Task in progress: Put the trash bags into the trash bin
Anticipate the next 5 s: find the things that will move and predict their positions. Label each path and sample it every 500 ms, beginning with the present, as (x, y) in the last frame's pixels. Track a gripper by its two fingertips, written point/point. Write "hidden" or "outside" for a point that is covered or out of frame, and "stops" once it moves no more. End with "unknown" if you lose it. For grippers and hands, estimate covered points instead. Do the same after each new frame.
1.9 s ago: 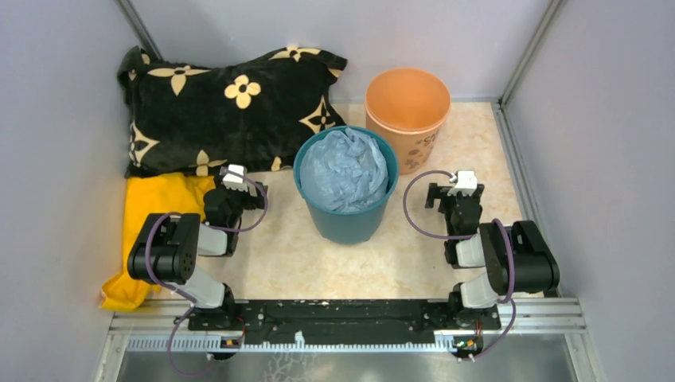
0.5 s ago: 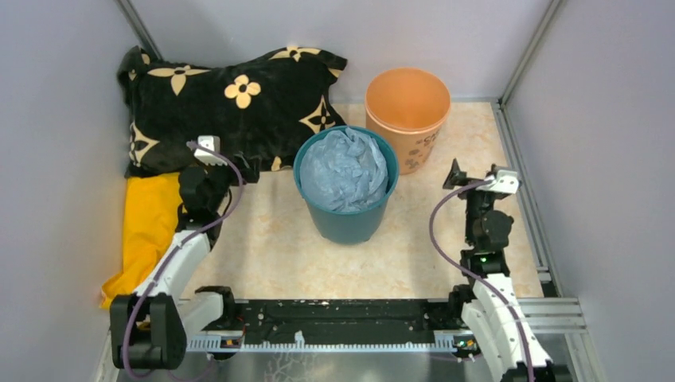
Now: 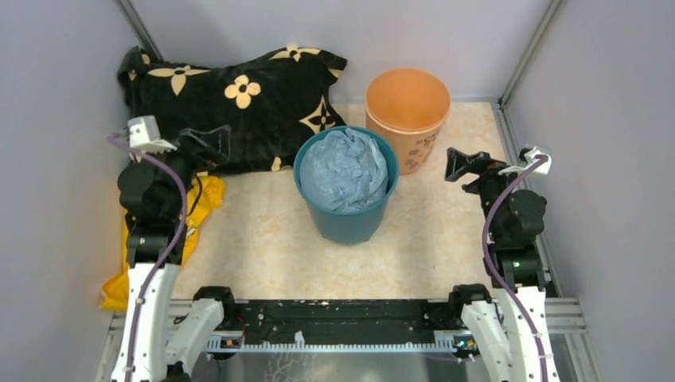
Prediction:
orange plastic bin: (407, 119) (407, 119) (407, 119) (407, 119) (406, 120) (400, 122) (394, 125) (359, 117) (313, 107) (267, 96) (232, 151)
robot's left gripper: (200, 133)/(227, 126) (219, 105)/(245, 101) (256, 119)/(281, 119) (264, 146)/(292, 148) (260, 145)/(288, 147) (257, 148)/(286, 150) (258, 152)/(286, 155) (247, 138)/(277, 139) (194, 133)/(228, 134) (117, 156)/(150, 154) (112, 169)/(148, 161)
robot's right gripper: (450, 147)/(481, 155) (425, 107)/(452, 111) (350, 122)/(380, 116) (356, 130)/(381, 123) (419, 104)/(445, 109) (424, 116)/(449, 122) (434, 134)/(435, 134) (449, 119)/(450, 119) (460, 60)/(461, 60) (339, 77)/(339, 77) (276, 132)/(277, 131)

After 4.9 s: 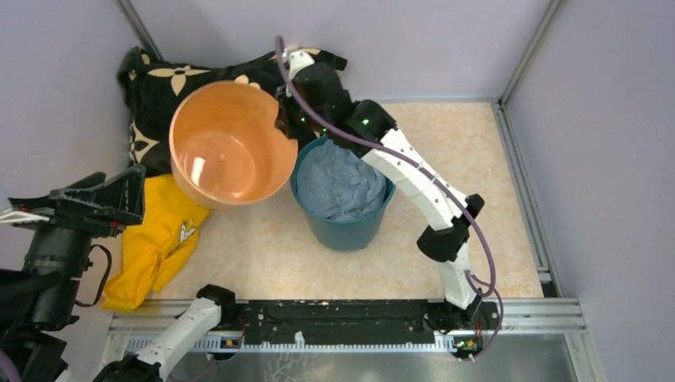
orange plastic bin: (232, 145) (231, 197) (237, 210) stops
robot's left gripper: (105, 170)/(142, 162) (139, 168)/(177, 160) (154, 164)/(192, 157) (173, 155)/(210, 150) (213, 151)/(247, 150) (225, 156)/(257, 155) (263, 143)/(288, 148) (326, 140)/(352, 153) (327, 146)/(355, 160) (335, 149)/(348, 155) (335, 149)/(339, 151)
robot's right gripper: (275, 124)/(276, 124) (267, 165)/(268, 164) (259, 185)/(275, 171) (272, 163)/(294, 147) (357, 143)/(383, 138) (350, 154)/(371, 150) (353, 150)/(380, 145) (385, 144)/(414, 143) (393, 159)/(424, 159) (397, 164)/(427, 165) (396, 164)/(427, 164)

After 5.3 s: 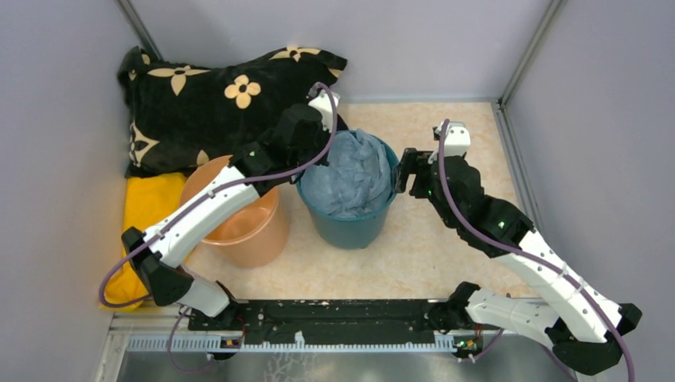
teal plastic bin: (348, 189) (348, 189) (348, 189) (348, 189) (348, 189) (348, 189) (348, 189) (341, 190) (383, 160) (416, 147) (433, 140)
light blue trash bag: (346, 174) (333, 166) (328, 164) (329, 164) (330, 164) (320, 154) (291, 129) (263, 131) (262, 134) (267, 135) (272, 136)
robot's left gripper: (328, 144)/(330, 144) (309, 126)/(312, 127) (248, 103)/(270, 108) (287, 135)/(318, 149) (294, 150)/(322, 164) (304, 142)/(304, 142) (267, 113)/(267, 113) (228, 114)/(228, 114) (229, 115)/(229, 115) (239, 114)/(239, 114) (242, 115)/(242, 115)
robot's right gripper: (396, 167)/(426, 167) (398, 167)/(428, 167) (386, 171)/(416, 170) (386, 172)/(417, 171) (389, 174)/(420, 173) (389, 174)/(420, 173) (386, 179)/(417, 176) (386, 176)/(387, 176) (447, 151)/(449, 151) (461, 137)/(486, 148) (469, 121)/(504, 130)

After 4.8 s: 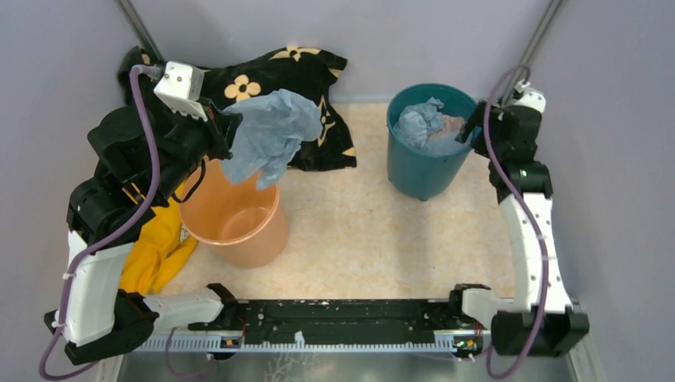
teal plastic bin: (431, 140) (434, 140) (435, 140) (441, 130) (457, 110) (472, 91) (482, 81) stops
light blue trash bag: (270, 135) (275, 136) (277, 134) (270, 135) (257, 138) (248, 142) (247, 144) (239, 139) (200, 130) (165, 144) (164, 149)
robot's left gripper: (240, 114)/(240, 114) (246, 114)/(246, 114) (248, 112)/(248, 112) (240, 112)/(240, 112) (222, 118)/(222, 118) (218, 122)/(218, 122) (217, 124)/(217, 124) (213, 120)/(213, 120) (141, 119)/(141, 119) (127, 127)/(127, 127) (125, 133)/(125, 133)
robot's right gripper: (464, 127)/(495, 140) (405, 162)/(429, 148) (368, 207)/(398, 197) (394, 180)/(424, 183) (392, 165)/(420, 169) (413, 149)/(439, 159) (420, 142)/(443, 154) (400, 157)/(428, 163) (312, 160)/(341, 151) (277, 180)/(306, 165) (276, 191)/(305, 175)

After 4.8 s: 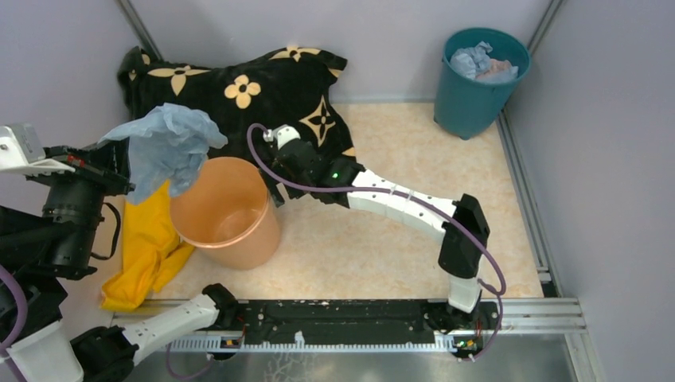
orange plastic bin: (226, 212) (226, 212) (226, 212) (226, 212) (257, 197) (292, 182) (328, 169) (337, 164) (334, 165) (337, 165) (343, 163)
light blue trash bag: (164, 148) (164, 151) (166, 151) (161, 151) (164, 153) (168, 155) (177, 157) (186, 157) (190, 156) (208, 155) (258, 150)
robot's left gripper: (126, 132)/(126, 132) (126, 135)/(126, 135) (127, 135)/(127, 135) (128, 135)/(128, 135) (129, 136)/(129, 136) (131, 136)/(131, 136) (143, 136)/(143, 136) (154, 135)/(154, 135) (157, 135)/(157, 135) (162, 135)/(162, 135) (234, 136)/(234, 136)
robot's right gripper: (273, 193)/(301, 176) (275, 180)/(307, 165) (255, 198)/(284, 180) (254, 196)/(274, 185) (271, 180)/(275, 178) (347, 156)/(350, 155) (378, 142)/(381, 142) (378, 142)/(388, 141) (376, 145)/(377, 145) (388, 143)/(390, 143) (394, 126)/(421, 125)

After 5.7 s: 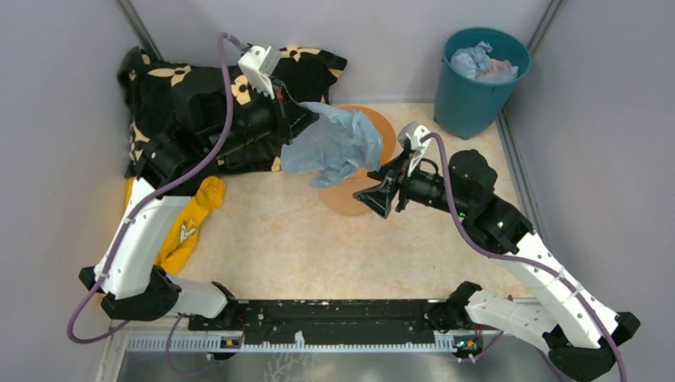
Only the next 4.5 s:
light blue trash bag: (333, 142) (335, 144) (343, 137) (346, 123) (332, 131) (331, 147) (334, 145) (337, 146) (342, 152) (353, 166)
robot's left gripper: (318, 114)/(318, 114) (322, 124)/(322, 124) (321, 113)/(321, 113) (319, 88)/(319, 88) (310, 118)/(310, 118) (317, 131)/(317, 131) (318, 119)/(318, 119) (324, 121)/(324, 121) (322, 133)/(323, 133) (296, 149)/(310, 152)
robot's right gripper: (354, 191)/(367, 173) (364, 170)/(379, 153) (372, 164)/(390, 150) (376, 138)/(396, 131) (384, 149)/(403, 142) (367, 176)/(384, 163) (357, 172)/(372, 159) (362, 165)/(374, 153) (362, 161)/(362, 161) (380, 174)/(380, 174)

